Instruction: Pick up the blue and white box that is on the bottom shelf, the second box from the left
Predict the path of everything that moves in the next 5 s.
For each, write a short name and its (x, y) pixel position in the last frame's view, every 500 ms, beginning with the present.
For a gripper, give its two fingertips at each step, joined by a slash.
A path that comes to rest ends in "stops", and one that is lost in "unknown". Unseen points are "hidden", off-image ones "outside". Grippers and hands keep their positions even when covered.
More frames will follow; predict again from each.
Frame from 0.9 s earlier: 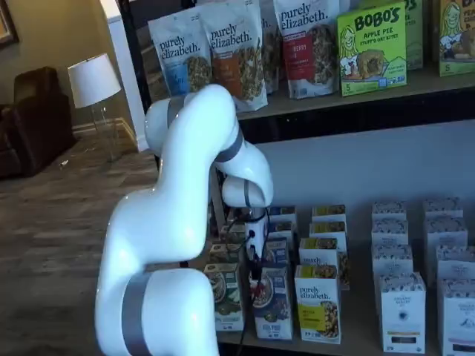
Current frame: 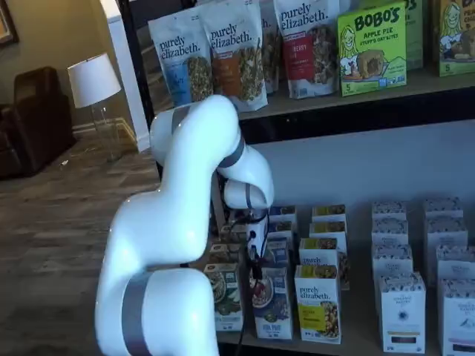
gripper: (258, 276)/(263, 256) (263, 279)/(268, 259) (264, 281)/(269, 261) (263, 285)/(268, 265) (262, 290)/(267, 270) (262, 293)/(267, 273) (262, 292)/(266, 275) (262, 292)/(266, 277) (262, 290)/(265, 279) (261, 288)/(264, 277) (254, 291)/(258, 279)

